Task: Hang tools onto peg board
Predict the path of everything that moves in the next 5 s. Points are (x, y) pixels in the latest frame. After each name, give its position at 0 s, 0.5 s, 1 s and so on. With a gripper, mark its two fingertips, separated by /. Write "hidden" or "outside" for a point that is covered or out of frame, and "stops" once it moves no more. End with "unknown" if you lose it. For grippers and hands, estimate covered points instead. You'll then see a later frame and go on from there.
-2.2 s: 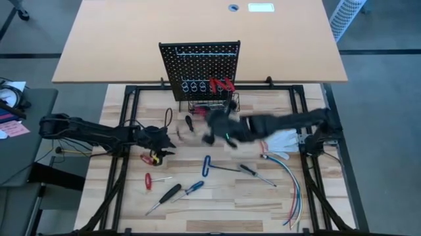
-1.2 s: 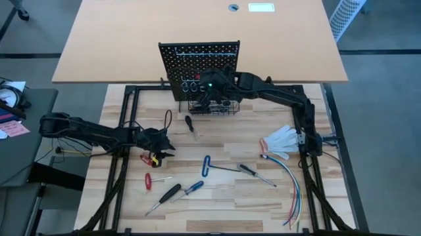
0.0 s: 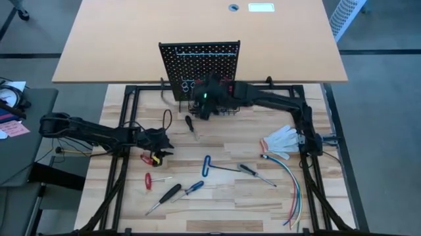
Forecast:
red T-handle hex key: (148, 157) (148, 157) (148, 157) hidden hidden (188, 162) (188, 164) (187, 170) (187, 171) (188, 170) (191, 165)
robot's left gripper: (173, 148)/(173, 154) (169, 142)/(170, 147) (158, 147)/(159, 151) (138, 154)/(138, 157) (168, 157)/(168, 160) (175, 154)/(175, 157) (182, 164)/(182, 167) (186, 168)/(185, 171) (181, 166)/(180, 172) (182, 168)/(182, 169) (187, 165)/(187, 165)
robot's right gripper: (196, 101)/(199, 92) (199, 148)/(199, 141) (196, 170)/(196, 163) (197, 172)/(198, 165) (198, 172)/(198, 165) (200, 173)/(200, 165) (199, 176)/(199, 169) stops

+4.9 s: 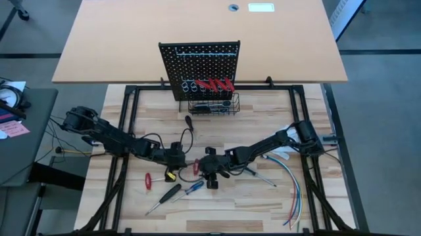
red T-handle hex key: (193, 167) (183, 157) (163, 156) (169, 148) (182, 144) (188, 144) (194, 143) (197, 126) (196, 128) (195, 127) (188, 125)
robot's left gripper: (186, 166)/(186, 166) (181, 155)/(181, 155) (163, 159)/(163, 159) (174, 148)/(174, 148) (187, 149)/(187, 149) (190, 146)/(190, 146) (189, 145)/(189, 145) (184, 126)/(183, 131) (192, 124)/(192, 132) (194, 126)/(193, 133) (193, 128)/(193, 130)
robot's right gripper: (199, 177)/(199, 170) (202, 169)/(202, 161) (182, 148)/(184, 140) (186, 133)/(188, 122) (198, 145)/(195, 129) (199, 157)/(196, 143) (197, 150)/(196, 143) (200, 120)/(200, 118) (196, 126)/(196, 124) stops

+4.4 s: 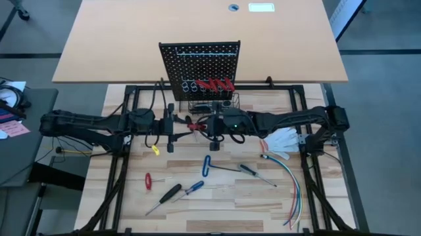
red T-handle hex key: (197, 128) (189, 125) (182, 123) (177, 123) (178, 122) (178, 123) (180, 123) (183, 114) (191, 82) stops
robot's left gripper: (193, 125)/(193, 133) (194, 128)/(194, 130) (178, 121)/(178, 123) (174, 121)/(174, 124) (174, 121)/(174, 123) (174, 121)/(174, 124) (177, 122)/(177, 124) (172, 109)/(174, 115) (158, 101)/(161, 107) stops
robot's right gripper: (196, 126)/(196, 124) (196, 127)/(196, 124) (195, 121)/(196, 112) (182, 126)/(183, 115) (182, 125)/(183, 119) (182, 128)/(183, 122) (182, 128)/(183, 123) (184, 113)/(185, 110) (194, 75)/(196, 73) (191, 77)/(192, 75) (192, 80)/(193, 78)

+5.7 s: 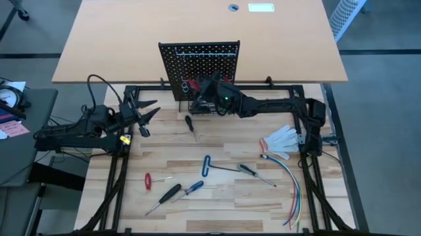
red T-handle hex key: (152, 181) (152, 181) (152, 181) (152, 181) (152, 181) (158, 167) (162, 162) (162, 161) (166, 160) (173, 159) (179, 159)
robot's left gripper: (159, 102)/(161, 108) (167, 113)/(169, 119) (166, 150)/(166, 154) (145, 182)/(145, 182) (146, 182)/(146, 182) (158, 164)/(158, 164) (160, 155)/(161, 159) (163, 151)/(164, 158) (151, 158)/(152, 163) (165, 157)/(165, 163) (168, 151)/(169, 157)
robot's right gripper: (187, 86)/(192, 78) (191, 144)/(192, 135) (201, 163)/(202, 154) (200, 156)/(202, 148) stops

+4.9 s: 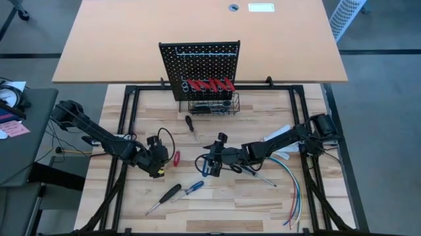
red T-handle hex key: (179, 159) (179, 159) (179, 159) (179, 159) (180, 154) (182, 149) (187, 141) stops
robot's left gripper: (168, 153)/(169, 158) (174, 144)/(176, 149) (171, 135)/(174, 140) (170, 136)/(173, 141) (170, 136)/(173, 141) (165, 135)/(168, 140) (169, 139)/(171, 144) (171, 143)/(173, 149) (173, 138)/(175, 148) (177, 139)/(180, 149) (183, 139)/(187, 149)
robot's right gripper: (201, 156)/(203, 148) (200, 160)/(201, 152) (188, 161)/(189, 153) (183, 166)/(183, 158) (184, 158)/(185, 156) (185, 145)/(185, 145) (190, 141)/(190, 141) stops

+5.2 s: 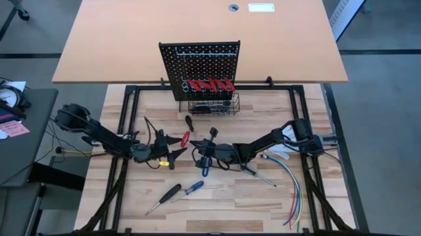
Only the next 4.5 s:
red T-handle hex key: (187, 140) (188, 140) (189, 142) (180, 130) (178, 86) (183, 82) (183, 81) (182, 81) (184, 83) (184, 86)
robot's left gripper: (184, 140)/(187, 148) (185, 142)/(186, 144) (186, 143)/(186, 145) (177, 129)/(178, 130) (173, 86)/(174, 88) (179, 81)/(180, 83) (178, 82)/(179, 83) (177, 81)/(179, 83) (180, 85)/(181, 87) (171, 84)/(175, 90)
robot's right gripper: (191, 141)/(191, 140) (191, 141)/(191, 141) (191, 146)/(192, 142) (206, 148)/(209, 139) stops

